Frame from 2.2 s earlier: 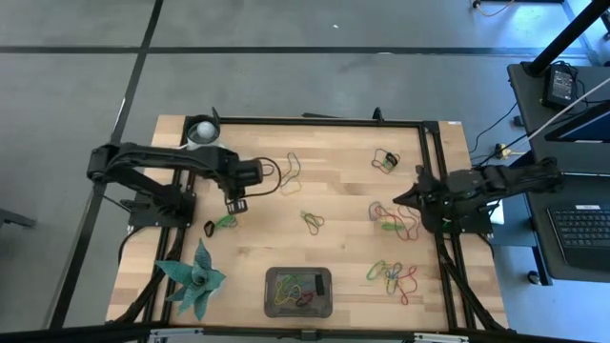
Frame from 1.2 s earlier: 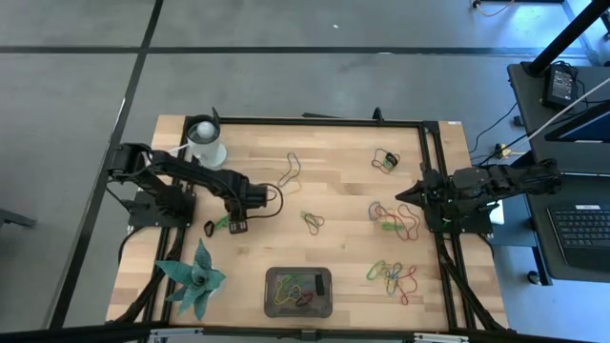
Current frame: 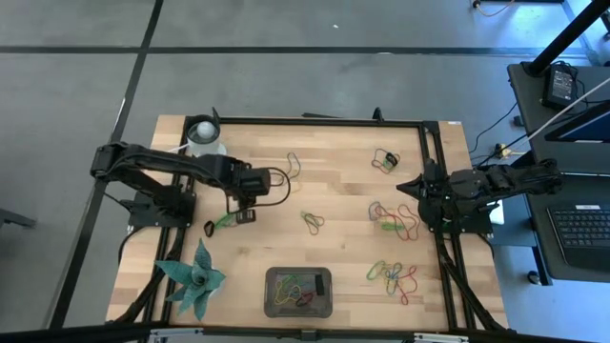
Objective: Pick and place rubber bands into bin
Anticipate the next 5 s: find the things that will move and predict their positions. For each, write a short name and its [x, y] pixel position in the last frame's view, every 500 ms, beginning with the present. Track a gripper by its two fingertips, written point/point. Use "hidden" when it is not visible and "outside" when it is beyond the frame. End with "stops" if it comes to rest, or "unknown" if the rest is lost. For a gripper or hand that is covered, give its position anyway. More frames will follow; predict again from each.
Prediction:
yellow rubber band: [233, 218] hidden hidden hidden hidden hidden hidden hidden [302, 285] stops
robot's left gripper: [256, 201]/[256, 201] [271, 203]/[271, 203] [290, 226]/[290, 226] [299, 261]/[299, 261] [297, 281]/[297, 281] [299, 287]/[299, 287] [304, 285]/[304, 287] [301, 285]/[300, 292] [301, 244]/[301, 244] [306, 211]/[306, 211] [304, 195]/[304, 195]

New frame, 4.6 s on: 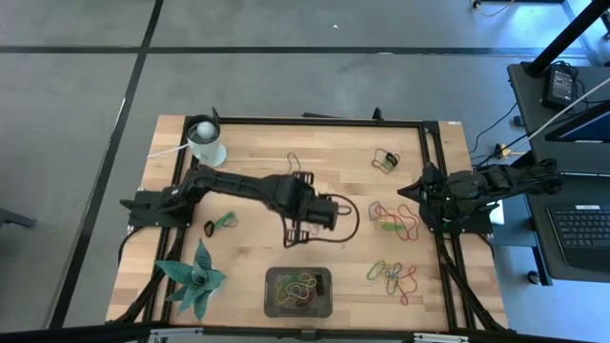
robot's left gripper: [306, 207]/[306, 207] [299, 194]/[299, 194] [274, 181]/[274, 181] [260, 170]/[260, 170] [259, 172]/[259, 172] [259, 172]/[259, 172] [259, 172]/[259, 172] [260, 173]/[260, 173] [263, 175]/[263, 175] stops
robot's right gripper: [397, 193]/[397, 193] [396, 187]/[396, 186] [378, 177]/[378, 177] [363, 157]/[363, 156] [378, 156]/[380, 155] [384, 168]/[389, 166] [384, 169]/[389, 167] [385, 166]/[387, 165] [389, 166]/[389, 165] [396, 153]/[396, 153] [385, 153]/[385, 153]

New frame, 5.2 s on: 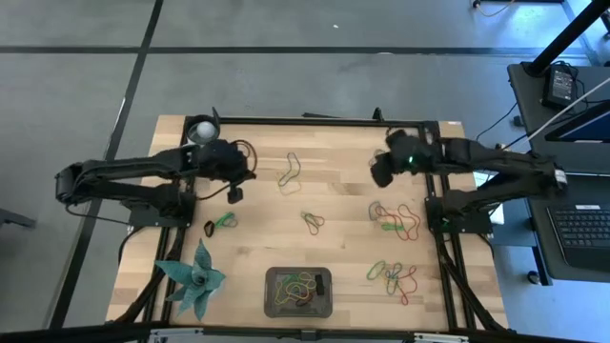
green rubber band: hidden [335, 182] [297, 233] [295, 252] [294, 284] hidden hidden hidden [302, 292] stops
robot's left gripper: [256, 177]/[256, 177] [249, 181]/[249, 181] [250, 193]/[250, 193] [249, 198]/[249, 198] stops
robot's right gripper: [375, 159]/[375, 159] [331, 188]/[331, 188] [296, 242]/[296, 242] [297, 260]/[297, 260] [300, 277]/[300, 277] [300, 297]/[300, 297] [303, 300]/[304, 294] [316, 290]/[317, 284] [314, 257]/[314, 256] [309, 235]/[309, 235] [339, 219]/[339, 219]

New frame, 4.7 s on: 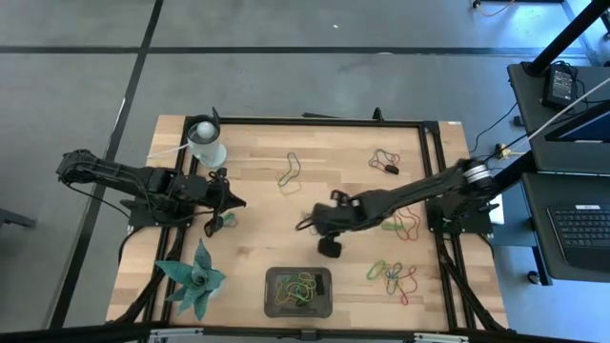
robot's left gripper: [246, 204]/[246, 204] [244, 197]/[244, 197] [230, 200]/[230, 201] [227, 203]/[230, 207] [227, 208]/[231, 211] [227, 212]/[231, 216] [231, 220]/[231, 220] [234, 212]/[234, 212] [241, 207]/[241, 207] [256, 208]/[256, 208] [284, 220]/[284, 220]
robot's right gripper: [320, 226]/[320, 226] [354, 212]/[354, 212] [376, 204]/[376, 204] [380, 206]/[380, 206] stops

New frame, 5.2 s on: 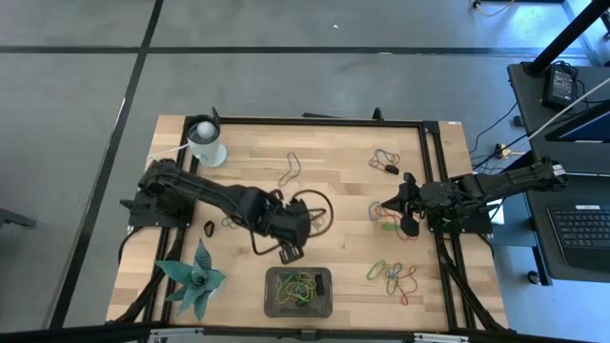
robot's left gripper: [296, 229]/[296, 229] [306, 261]/[306, 262] [293, 297]/[293, 297] [293, 297]/[293, 298] [293, 296]/[294, 300] [293, 294]/[295, 300] [306, 267]/[306, 267] [298, 219]/[298, 219] [266, 195]/[266, 195] [252, 187]/[252, 187] [253, 188]/[253, 188]
robot's right gripper: [382, 207]/[382, 206] [382, 207]/[382, 206] [383, 207]/[383, 206] [383, 208]/[383, 206] [383, 208]/[383, 207] [383, 208]/[383, 207] [382, 208]/[382, 207] [374, 202]/[374, 201] [360, 196]/[360, 196] [373, 192]/[373, 192] [408, 208]/[411, 207]

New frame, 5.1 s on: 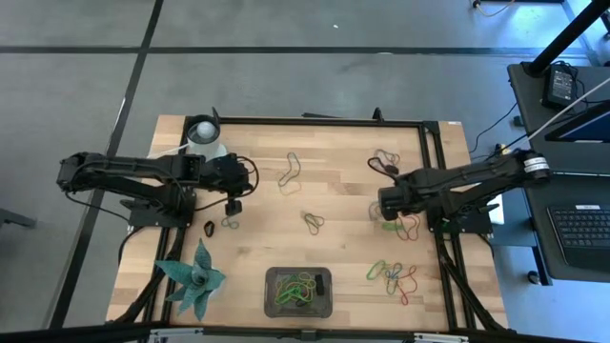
red rubber band: [409, 222] [409, 222] [409, 222] [407, 220] [392, 208] [367, 191] [323, 226] [280, 266] hidden hidden hidden
robot's right gripper: [408, 210]/[411, 209] [398, 213]/[404, 212] [401, 212]/[403, 212] [402, 209]/[402, 209] [390, 189]/[390, 189] [367, 189]/[367, 189] [324, 227]/[324, 227] [285, 276]/[285, 276] [283, 297]/[283, 297] [291, 292]/[291, 291] [293, 293]/[298, 288]

